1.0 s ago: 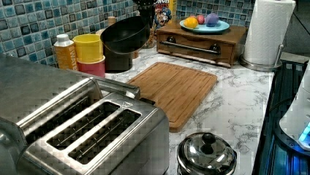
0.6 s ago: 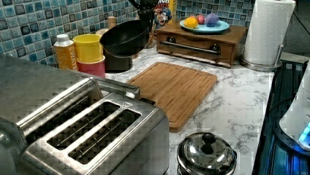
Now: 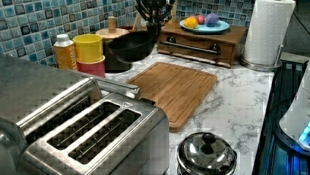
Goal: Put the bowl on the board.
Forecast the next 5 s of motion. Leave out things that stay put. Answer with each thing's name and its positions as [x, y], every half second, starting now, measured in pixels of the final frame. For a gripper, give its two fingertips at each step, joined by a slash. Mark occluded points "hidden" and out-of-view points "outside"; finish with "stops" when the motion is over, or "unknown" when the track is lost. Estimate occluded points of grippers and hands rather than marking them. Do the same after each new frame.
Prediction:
black bowl: [132, 46] [164, 60] [170, 63] [176, 66] [180, 68] stops
black robot gripper: [152, 41]/[156, 42] [180, 53]/[185, 56] [183, 56]/[192, 60] [185, 58]/[198, 65] [187, 60]/[203, 68] [187, 61]/[203, 69] [187, 61]/[203, 70] [187, 61]/[204, 70] [188, 62]/[204, 70] [187, 62]/[203, 70] [186, 62]/[202, 70]

